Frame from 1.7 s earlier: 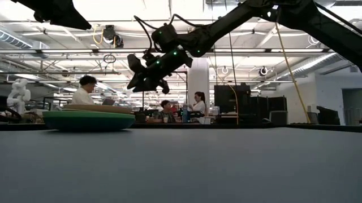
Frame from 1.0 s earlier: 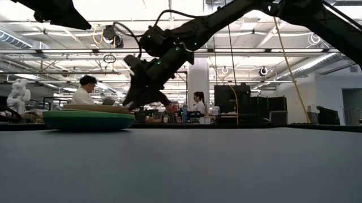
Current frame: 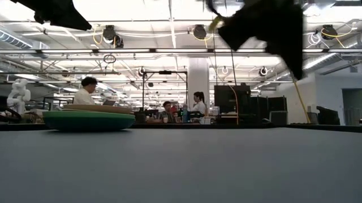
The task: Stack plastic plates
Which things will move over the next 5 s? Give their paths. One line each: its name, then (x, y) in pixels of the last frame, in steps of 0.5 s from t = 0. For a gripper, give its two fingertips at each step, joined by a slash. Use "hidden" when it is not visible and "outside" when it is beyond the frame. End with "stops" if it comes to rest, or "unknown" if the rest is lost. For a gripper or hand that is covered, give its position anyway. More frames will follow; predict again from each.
translucent green plastic plate: hidden hidden hidden hidden hidden hidden (355, 139) (355, 139) (355, 139) (347, 135) (319, 118)
robot's right gripper: (302, 79)/(302, 81) outside outside outside outside outside outside (353, 108)/(357, 109) outside outside (319, 107)/(319, 107)

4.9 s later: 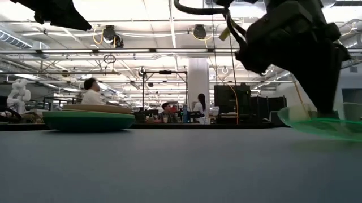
translucent green plastic plate: (329, 122) (279, 102) (229, 83) (181, 69) (146, 74) hidden hidden hidden hidden hidden hidden
robot's left gripper: (88, 28)/(91, 27) (88, 28)/(91, 27) (88, 28)/(91, 27) (87, 28)/(91, 27) (87, 27)/(91, 26) (87, 27)/(91, 26) (87, 27)/(91, 26) (87, 27)/(91, 26) (87, 31)/(90, 30) (87, 39)/(89, 37) (87, 44)/(88, 43)
robot's right gripper: (330, 113)/(330, 114) (284, 91)/(284, 91) (232, 71)/(232, 71) (185, 56)/(185, 56) (152, 69)/(152, 69) (142, 99)/(142, 99) (127, 95)/(126, 94) (133, 93)/(132, 90) (135, 84)/(135, 84) (143, 87)/(143, 87) (162, 85)/(162, 85)

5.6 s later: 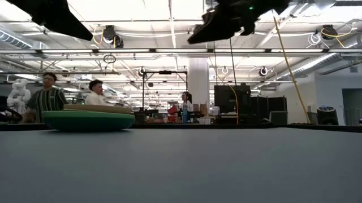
robot's left gripper: (92, 38)/(92, 36) (87, 34)/(84, 31) (90, 25)/(85, 21) (80, 25)/(75, 20) (80, 32)/(77, 26) (84, 53)/(80, 48) (87, 65)/(84, 60) (87, 68)/(84, 63) (95, 61)/(93, 57) (94, 61)/(91, 57) (94, 66)/(90, 61)
robot's right gripper: (187, 41)/(187, 41) (213, 26)/(213, 26) (214, 34)/(214, 34) (217, 43)/(217, 43) (217, 43)/(217, 43) (217, 44)/(217, 44) (216, 32)/(216, 32) (230, 9)/(230, 9) (243, 11)/(243, 11) (266, 36)/(266, 36) (271, 49)/(271, 49)

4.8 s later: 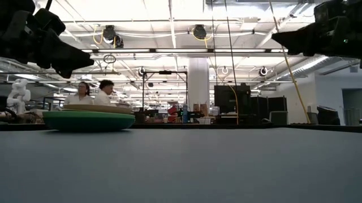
robot's left gripper: (93, 62)/(88, 57) (91, 78)/(88, 74) (89, 82)/(87, 78) stops
robot's right gripper: (272, 41)/(272, 41) (272, 72)/(272, 72) stops

